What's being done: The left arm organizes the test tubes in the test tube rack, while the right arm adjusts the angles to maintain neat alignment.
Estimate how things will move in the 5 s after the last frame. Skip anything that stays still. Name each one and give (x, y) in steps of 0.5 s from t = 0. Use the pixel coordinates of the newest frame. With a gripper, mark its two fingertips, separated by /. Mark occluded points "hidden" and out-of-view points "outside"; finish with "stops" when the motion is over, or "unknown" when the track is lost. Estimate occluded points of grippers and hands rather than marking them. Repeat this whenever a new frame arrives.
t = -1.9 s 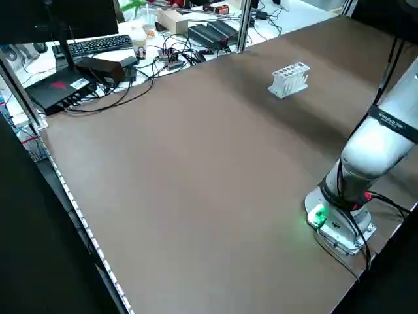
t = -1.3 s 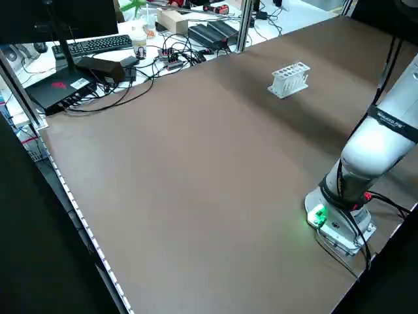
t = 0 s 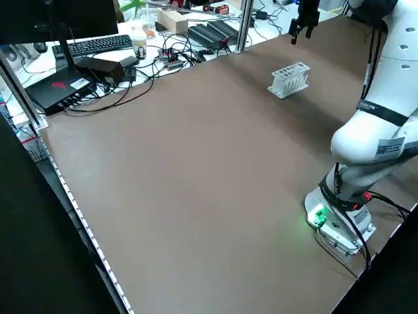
black robot gripper: (293, 44)/(308, 37) (293, 54)/(306, 47) (292, 61)/(304, 56) (292, 65)/(302, 61) (292, 66)/(301, 63) (293, 67)/(300, 64) stops

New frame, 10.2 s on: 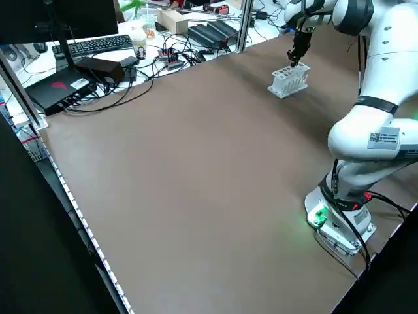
clear test tube: (291, 75) (291, 73) (291, 70) (291, 67) (292, 63) (292, 60) stops
black robot gripper: (292, 67)/(295, 65) (292, 64)/(295, 63) (292, 61)/(295, 60) (292, 58)/(295, 57) (292, 54)/(295, 52) (292, 50)/(295, 48) stops

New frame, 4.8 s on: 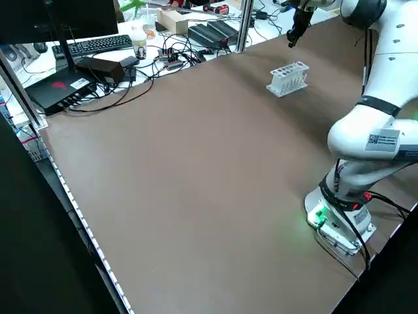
clear test tube: (289, 58) (289, 60) (289, 63) (288, 66) (288, 69) stops
black robot gripper: (290, 48)/(293, 46) (290, 50)/(292, 49) (289, 52)/(292, 51) (288, 53)/(293, 51) (287, 52)/(295, 49) outside outside outside outside outside (316, 36)/(318, 37)

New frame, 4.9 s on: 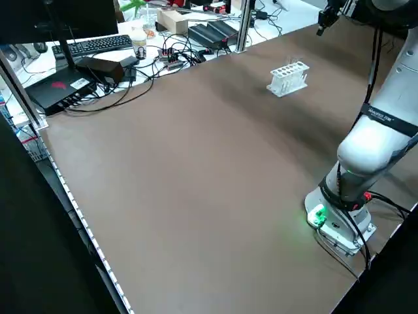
black robot gripper: (318, 35)/(320, 35) (303, 46)/(305, 46) (288, 57)/(290, 57) (285, 60)/(287, 61) (285, 61)/(287, 62) (286, 61)/(288, 62) (286, 61)/(288, 62) (286, 61)/(288, 62) (286, 61)/(288, 61) (287, 60)/(289, 60) (290, 58)/(292, 59)

